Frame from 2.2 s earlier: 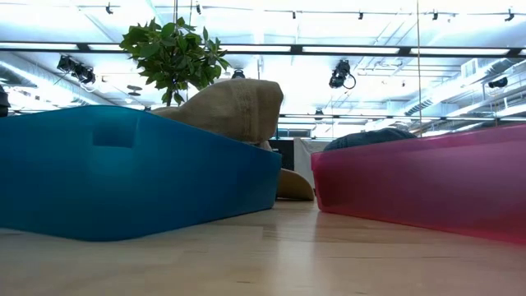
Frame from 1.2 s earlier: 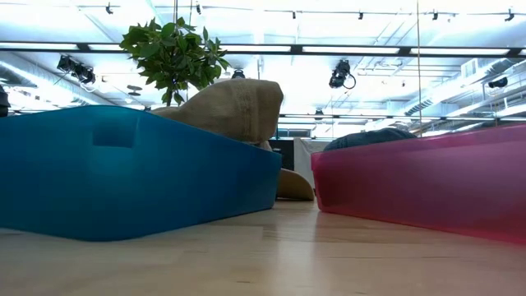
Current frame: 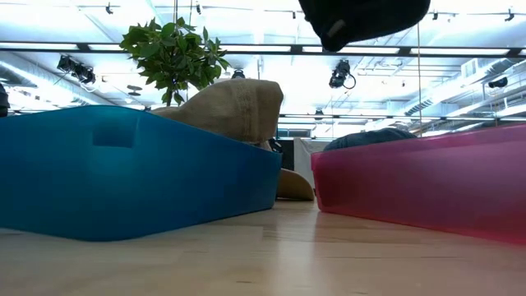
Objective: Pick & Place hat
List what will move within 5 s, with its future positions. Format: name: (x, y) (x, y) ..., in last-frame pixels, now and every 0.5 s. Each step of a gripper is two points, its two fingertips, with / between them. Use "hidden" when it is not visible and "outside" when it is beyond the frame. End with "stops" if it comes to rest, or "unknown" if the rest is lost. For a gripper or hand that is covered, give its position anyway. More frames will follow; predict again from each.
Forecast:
dark blue cap: (363, 4) (357, 14) (348, 20) (343, 27) (381, 61) (445, 80) (453, 113) (431, 123) (428, 123) (436, 121) (445, 122)
pink plastic bin: (427, 183) (427, 183) (427, 183) (427, 183) (427, 183) (429, 183) (440, 183) (435, 183) stops
robot's right gripper: outside outside outside outside (424, 36)/(423, 36) (508, 47)/(507, 47) (506, 95)/(505, 95) (475, 116)/(473, 115) (471, 117)/(469, 116) (500, 132)/(482, 123) outside

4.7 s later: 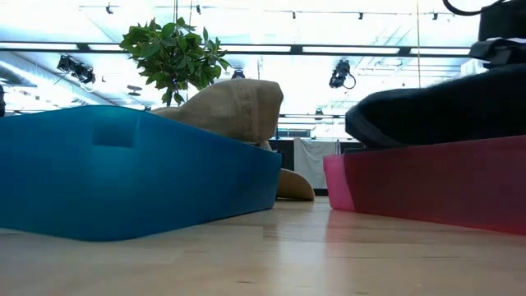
tan cap: (265, 177) (265, 177) (265, 177) (265, 177) (265, 177) (265, 177) (265, 177) (265, 177) (265, 177) (265, 178) (276, 167)
robot's left gripper: outside outside outside (294, 31)/(306, 10) (290, 84)/(293, 75) (284, 126)/(285, 121) (277, 143)/(278, 139) (279, 173)/(281, 174) (281, 173)/(284, 175) (273, 184)/(274, 186) (288, 156)/(288, 156)
robot's right gripper: outside/(510, 125) outside outside outside outside outside outside outside outside outside outside

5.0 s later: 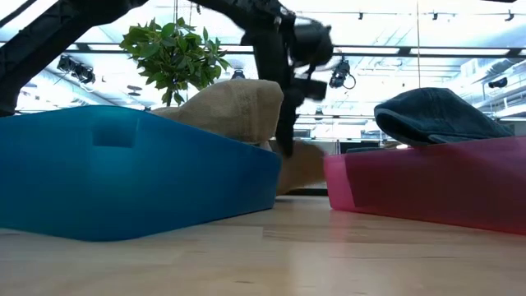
tan cap: (276, 167) (284, 99) hidden hidden hidden hidden hidden hidden hidden (294, 0) hidden
robot's left gripper: (288, 156)/(288, 156) (298, 70)/(298, 69) outside outside outside outside outside outside outside outside outside

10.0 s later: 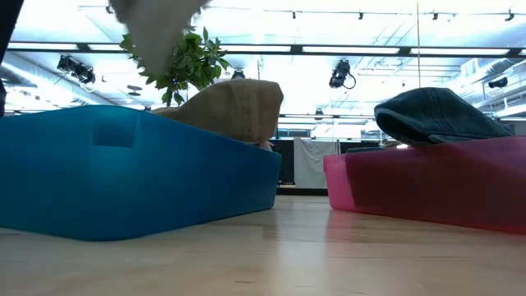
tan cap: (155, 4) (122, 16) (84, 43) (120, 64) (135, 69) (156, 79) (182, 95) (200, 99) stops
tan cap: (220, 122) (220, 122) (220, 122) (220, 122) (220, 122) (223, 124) (228, 132) (239, 136) stops
robot's left gripper: outside outside outside outside outside (139, 41)/(139, 41) (204, 67)/(203, 67) (229, 69)/(220, 69) (245, 85)/(213, 69) (276, 0)/outside outside

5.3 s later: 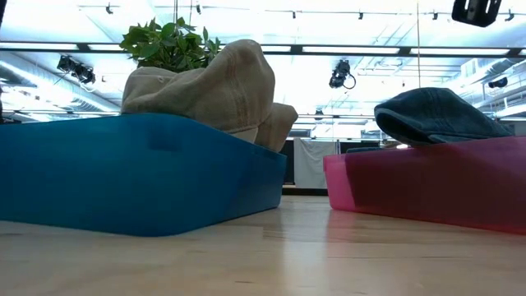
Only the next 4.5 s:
robot's left gripper: outside outside outside outside outside outside outside (174, 10)/(174, 10) (150, 31)/(150, 31) (141, 29)/(141, 29)

